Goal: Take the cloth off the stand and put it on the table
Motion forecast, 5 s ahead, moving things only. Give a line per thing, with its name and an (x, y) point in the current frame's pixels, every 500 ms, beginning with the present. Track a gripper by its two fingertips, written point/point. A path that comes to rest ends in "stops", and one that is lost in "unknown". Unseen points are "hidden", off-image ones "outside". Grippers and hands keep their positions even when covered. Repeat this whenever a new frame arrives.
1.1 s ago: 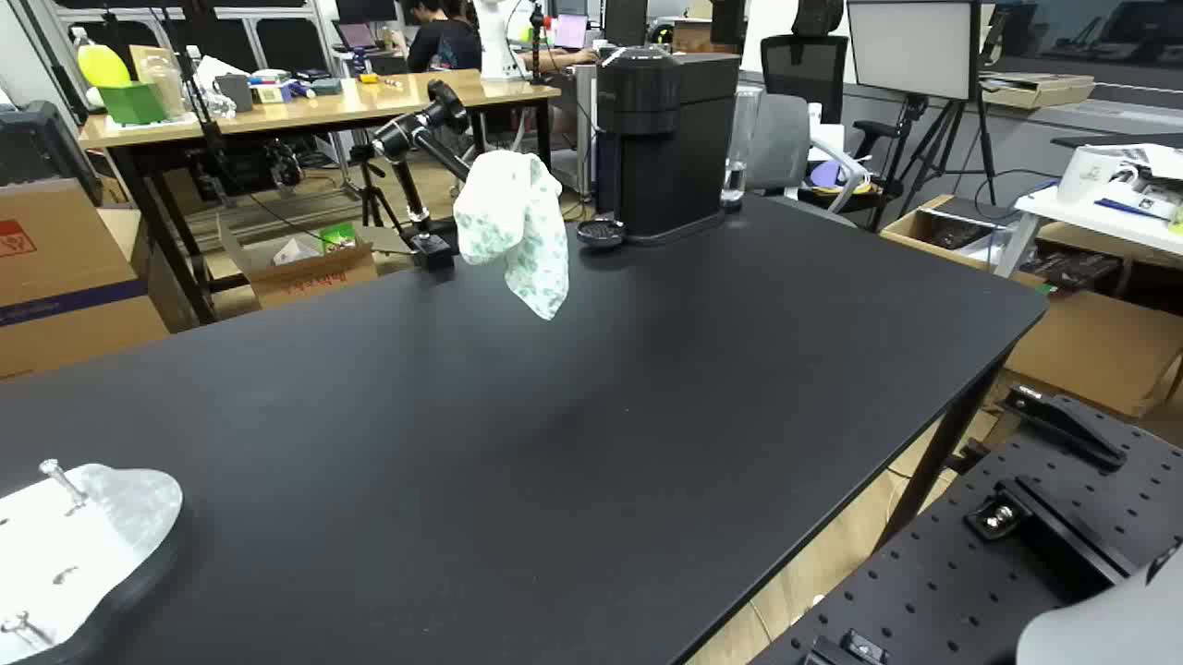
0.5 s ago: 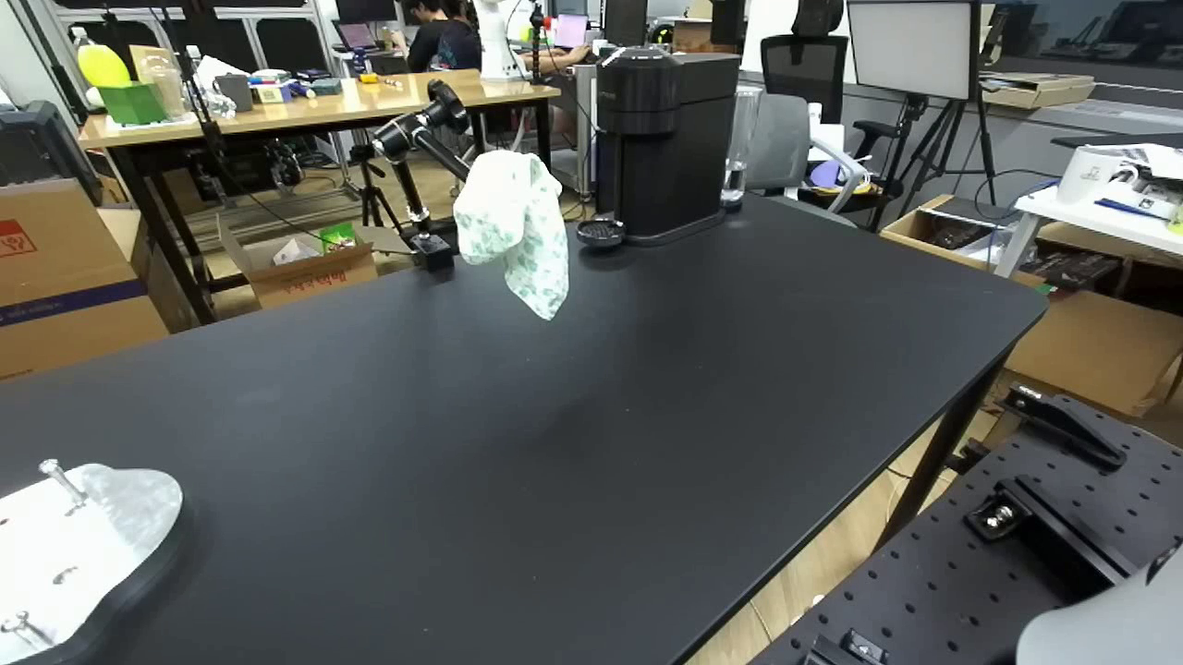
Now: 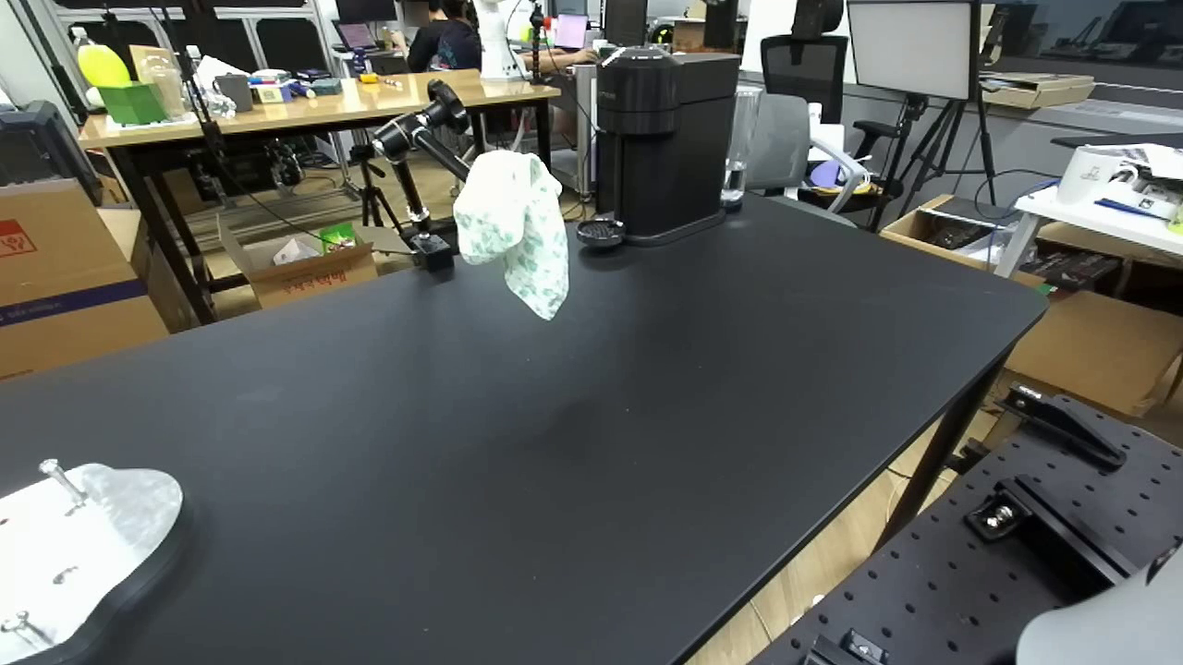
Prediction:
white cloth with green pattern: (516, 225) (516, 225) (516, 225) (516, 225) (516, 225) (518, 226) (525, 227) (557, 229) (624, 289) (640, 318) (626, 329)
black robot gripper: outside outside (580, 164)/(577, 137) (555, 170)/(551, 144) (532, 194)/(529, 166) (535, 190)/(533, 179) (544, 182)/(542, 172) (579, 177)/(577, 167) (639, 219)/(638, 210) (656, 245)/(653, 235) (641, 255)/(649, 246)

